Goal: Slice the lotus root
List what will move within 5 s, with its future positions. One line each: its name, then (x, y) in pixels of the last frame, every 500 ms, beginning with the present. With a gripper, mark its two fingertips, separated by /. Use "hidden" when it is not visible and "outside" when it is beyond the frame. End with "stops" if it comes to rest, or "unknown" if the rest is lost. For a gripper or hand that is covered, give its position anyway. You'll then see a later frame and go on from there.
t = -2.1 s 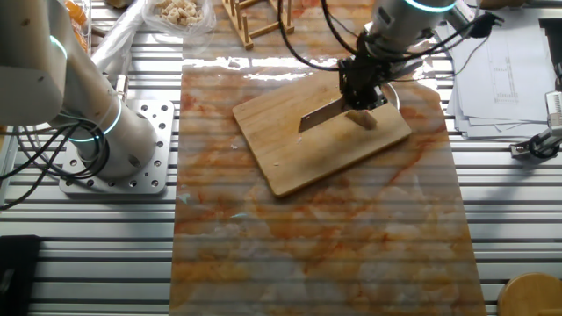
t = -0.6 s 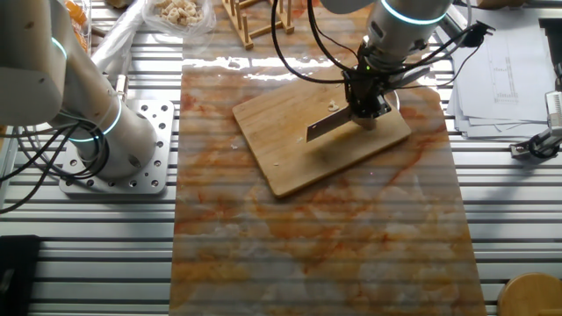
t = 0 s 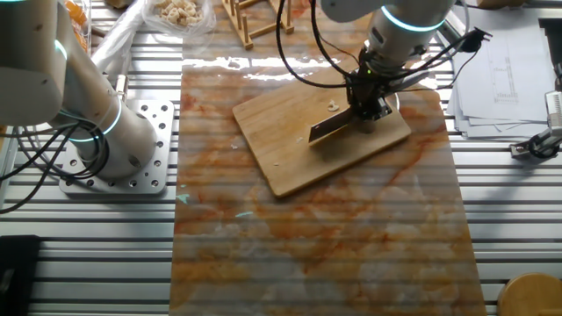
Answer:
steel cleaver: (358, 110) (357, 110) (360, 108) (363, 111) (364, 114) (366, 116) (367, 117) (368, 119) (368, 120) (370, 123) (370, 113)
gripper: (355, 118)/(355, 119) (354, 116)/(355, 117) (354, 118)/(355, 118) (358, 120)/(359, 121) (359, 125)/(359, 125) (360, 125)/(361, 126) (361, 119)/(361, 120) (362, 127)/(362, 127) (363, 128)/(363, 129) (365, 131)/(365, 131) (365, 121)/(366, 122)

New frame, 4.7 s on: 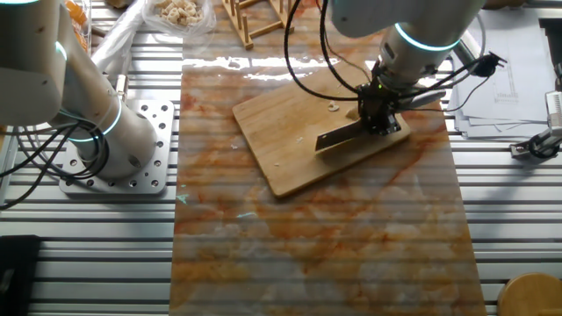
steel cleaver: (371, 124) (369, 106) (366, 100) (364, 95) (362, 97) (360, 100) (357, 102) (355, 103) (354, 100) (356, 105) (360, 106)
gripper: (364, 132)/(364, 132) (362, 115)/(363, 115) (362, 108)/(362, 108) (359, 105)/(359, 105) (355, 106)/(356, 106) (355, 107)/(355, 108) (351, 113)/(351, 113) (351, 111)/(351, 112) (349, 109)/(350, 109) (349, 114)/(350, 114) (354, 113)/(355, 114)

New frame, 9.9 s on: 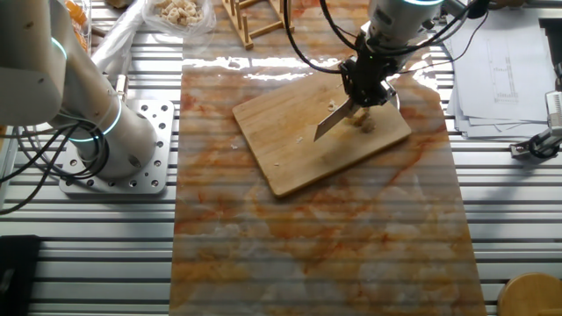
steel cleaver: (359, 99) (355, 106) (351, 107) (349, 108) (347, 109) (344, 110) (344, 100) (345, 97) (363, 100) (367, 104) (367, 105)
gripper: (353, 108)/(354, 108) (349, 115)/(350, 115) (347, 116)/(347, 116) (345, 117)/(345, 117) (344, 113)/(345, 113) (340, 119)/(340, 119) (341, 112)/(342, 113) (342, 107)/(342, 107) (358, 109)/(359, 109) (362, 114)/(362, 115) (362, 115)/(362, 116)

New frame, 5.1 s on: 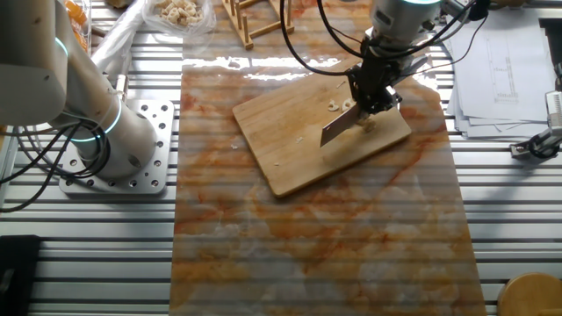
steel cleaver: (367, 105) (367, 106) (367, 107) (366, 108) (366, 108) (365, 111) (363, 109) (361, 103) (355, 87) (344, 51) (342, 38)
gripper: (362, 116)/(362, 116) (362, 117)/(362, 117) (361, 117)/(362, 117) (360, 117)/(361, 118) (359, 116)/(360, 116) (357, 126)/(357, 126) (358, 117)/(358, 118) (356, 114)/(357, 114) (348, 99)/(348, 99) (335, 55)/(335, 55) (335, 49)/(335, 49)

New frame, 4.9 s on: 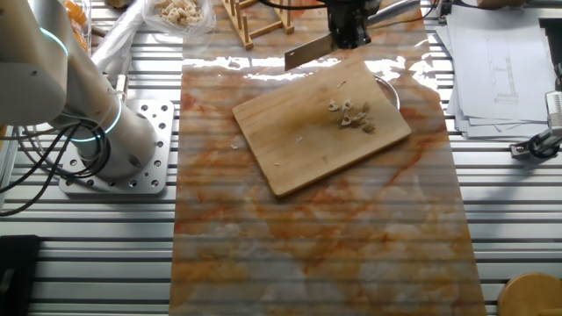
steel cleaver: (342, 38) (342, 37) (341, 37) (314, 7) (305, 0) (302, 0) (299, 0) (301, 1) (301, 3) (301, 5) (302, 12)
wooden peg rack: (256, 12) (256, 12) (256, 12) (259, 11) (264, 15) (271, 23) (278, 32) (290, 29) (297, 26) stops
gripper: (335, 49)/(335, 49) (335, 49)/(335, 49) (335, 48)/(335, 48) (314, 11)/(315, 11) outside outside/(301, 0) (301, 3)/(301, 3) (302, 8)/(302, 8) (302, 11)/(302, 11) (302, 12)/(302, 12) (304, 21)/(305, 22)

